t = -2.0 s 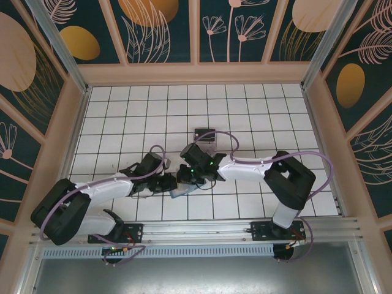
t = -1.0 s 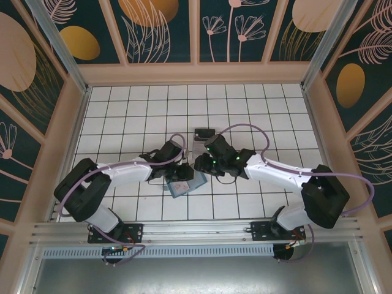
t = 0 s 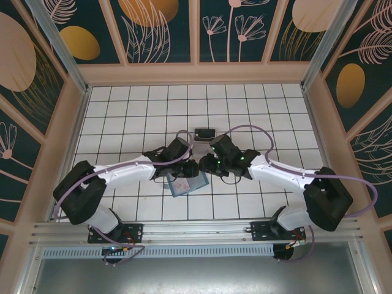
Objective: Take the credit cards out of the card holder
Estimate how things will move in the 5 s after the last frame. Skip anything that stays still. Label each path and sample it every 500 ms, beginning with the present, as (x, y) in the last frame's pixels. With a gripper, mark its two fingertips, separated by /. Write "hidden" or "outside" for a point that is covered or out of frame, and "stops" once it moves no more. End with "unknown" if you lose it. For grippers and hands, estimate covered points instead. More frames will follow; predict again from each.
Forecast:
robot's left gripper: (195, 172)/(198, 172) (182, 178)/(185, 178) (188, 177)/(191, 177) (190, 177)/(190, 177) (186, 174)/(186, 174) (178, 177)/(179, 176) (173, 183)/(174, 183) (172, 184)/(173, 184) (173, 182)/(174, 182) stops
robot's right gripper: (201, 167)/(208, 169) (191, 165)/(198, 167) (192, 165)/(198, 166) (194, 172)/(196, 173) (192, 176)/(194, 177) (185, 173)/(187, 174) (185, 176)/(187, 177) (186, 179)/(190, 179) (186, 181)/(190, 182) stops

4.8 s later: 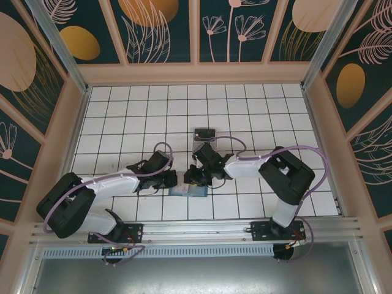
pale pink credit card: (182, 183) (183, 183) (182, 182) (183, 182) (188, 182) (196, 182) (202, 176) (200, 158) (201, 149) (203, 147) (204, 145)
robot's right gripper: (185, 182)/(189, 183) (185, 182)/(188, 183) (186, 181)/(188, 182) (188, 182)/(189, 182) (191, 182)/(192, 182) (199, 183)/(200, 183) (204, 178)/(205, 179) (201, 157)/(201, 157) (204, 149)/(204, 149) (210, 147)/(210, 147) (210, 143)/(210, 143)

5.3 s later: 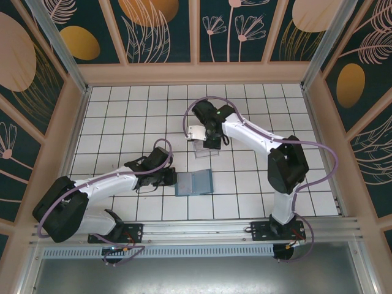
robot's left gripper: (174, 179)/(175, 179) (173, 179)/(175, 179) (173, 179)/(174, 179) (173, 179)/(174, 179) (173, 179)/(174, 179) (171, 178)/(172, 177) (163, 172)/(165, 171) (155, 170)/(157, 169) (154, 169)/(157, 168) (154, 169)/(157, 168) (160, 168)/(161, 168)
robot's right gripper: (210, 142)/(210, 142) (209, 145)/(209, 144) (206, 150)/(206, 150) (206, 152)/(206, 148) (208, 148)/(208, 139) (198, 137)/(201, 130) (187, 158)/(191, 156) (180, 175)/(184, 174) (177, 182)/(186, 180) (181, 183)/(185, 182) (181, 180)/(181, 180)

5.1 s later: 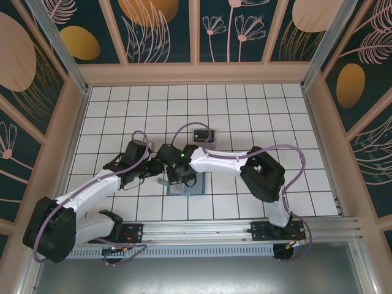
robot's left gripper: (162, 166)/(163, 166) (171, 168)/(172, 168) (170, 174)/(171, 174) (170, 181)/(171, 181) (174, 182)/(175, 181) (182, 180)/(182, 180) (186, 182)/(187, 182) (185, 175)/(187, 175) (177, 175)/(179, 174) (168, 179)/(170, 179) (164, 182)/(167, 182)
robot's right gripper: (179, 179)/(179, 179) (180, 179)/(180, 179) (177, 178)/(178, 178) (177, 178)/(178, 179) (179, 171)/(185, 172) (193, 165)/(200, 166) (196, 165)/(203, 167) (192, 167)/(199, 168) (182, 170)/(189, 171) (175, 174)/(181, 175) (173, 177)/(178, 178)

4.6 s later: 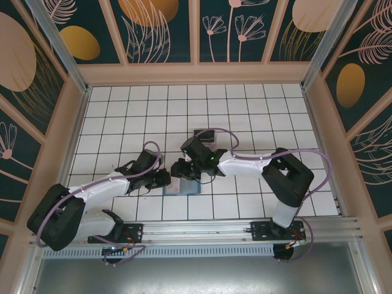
pale pink credit card: (173, 183) (173, 183) (173, 183) (173, 183) (173, 183) (173, 183) (174, 183) (180, 183) (187, 181) (191, 171) (195, 158)
robot's right gripper: (173, 174)/(178, 176) (175, 178)/(179, 179) (178, 182)/(182, 183) (178, 182)/(181, 183) (177, 181)/(180, 183) (179, 183)/(180, 183) (180, 182)/(180, 182) (183, 182)/(184, 182) (190, 182)/(190, 182) (195, 174)/(195, 174) (199, 159)/(199, 159)

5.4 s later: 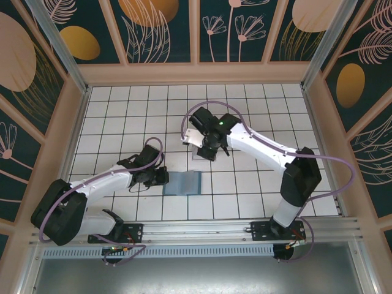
pale pink credit card: (200, 151) (203, 146) (204, 143) (204, 144) (204, 144) (203, 145) (203, 145) (203, 146) (204, 147) stops
robot's right gripper: (204, 151)/(205, 151) (208, 145)/(208, 144) (206, 139)/(206, 139) (205, 139)/(205, 139) (206, 140)/(206, 140) (205, 139)/(205, 139) (203, 143)/(203, 143) (206, 139)/(206, 139) (204, 143)/(204, 143) (209, 148)/(209, 148) (207, 149)/(207, 149)

